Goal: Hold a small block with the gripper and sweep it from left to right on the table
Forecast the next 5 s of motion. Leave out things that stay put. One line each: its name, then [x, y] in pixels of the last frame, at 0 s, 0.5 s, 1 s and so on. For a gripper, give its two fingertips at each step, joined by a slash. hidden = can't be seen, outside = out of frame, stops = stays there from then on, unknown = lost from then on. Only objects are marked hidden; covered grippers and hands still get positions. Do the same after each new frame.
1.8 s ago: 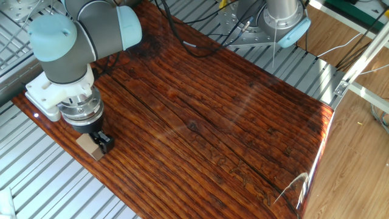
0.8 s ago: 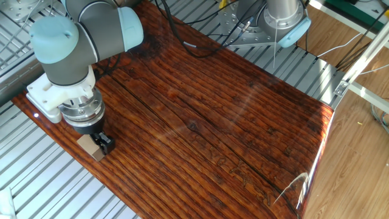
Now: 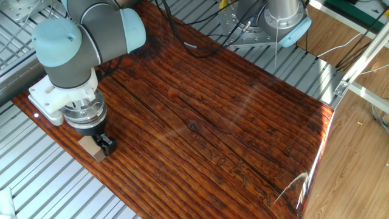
small tan wooden block: [94, 148] [94, 148] [95, 149] [96, 149] [97, 150] [98, 151] [98, 152] stops
gripper: [101, 146]/[101, 146] [102, 146]/[102, 146] [103, 146]/[103, 146] [104, 147]/[103, 147] [105, 148]/[105, 148] [106, 149]/[106, 149] [107, 150]/[106, 150] [107, 151]/[107, 150] [108, 152]/[108, 151] [110, 153]/[110, 153] [111, 154]/[110, 154]

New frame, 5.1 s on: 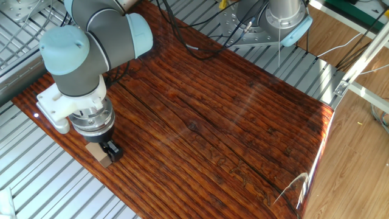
small tan wooden block: [100, 154] [101, 155] [102, 156] [103, 156] [104, 158] [105, 159] [107, 160] [108, 162] [110, 164] [112, 166] [114, 169]
gripper: [111, 154]/[111, 154] [112, 155]/[111, 155] [112, 156]/[112, 155] [113, 156]/[112, 156] [114, 157]/[113, 157] [115, 159]/[115, 159] [116, 159]/[116, 159] [117, 160]/[117, 160] [118, 162]/[118, 161] [121, 164]/[120, 164] [123, 167]/[122, 166]

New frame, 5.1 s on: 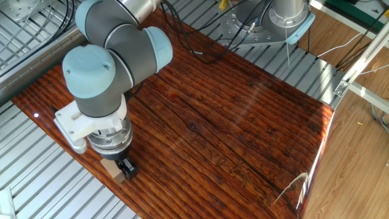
small tan wooden block: [114, 169] [116, 171] [118, 173] [120, 175] stops
gripper: [123, 167]/[122, 166] [124, 168]/[124, 168] [126, 170]/[126, 169] [128, 172]/[128, 172] [129, 174]/[129, 174] [131, 176]/[131, 175] [130, 175]/[130, 175] [132, 177]/[131, 176] [126, 173]/[125, 173] stops

